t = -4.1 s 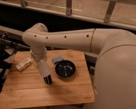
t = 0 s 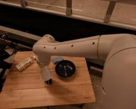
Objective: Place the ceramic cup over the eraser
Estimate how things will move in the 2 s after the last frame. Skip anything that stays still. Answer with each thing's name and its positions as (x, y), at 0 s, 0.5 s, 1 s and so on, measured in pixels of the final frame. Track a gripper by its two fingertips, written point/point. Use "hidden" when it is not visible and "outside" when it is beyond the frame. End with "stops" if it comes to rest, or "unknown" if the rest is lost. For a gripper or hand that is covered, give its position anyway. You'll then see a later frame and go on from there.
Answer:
robot's right gripper: (42, 69)/(43, 68) (42, 69)/(43, 68) (41, 70)/(43, 68) (41, 69)/(43, 67) (39, 71)/(47, 64)

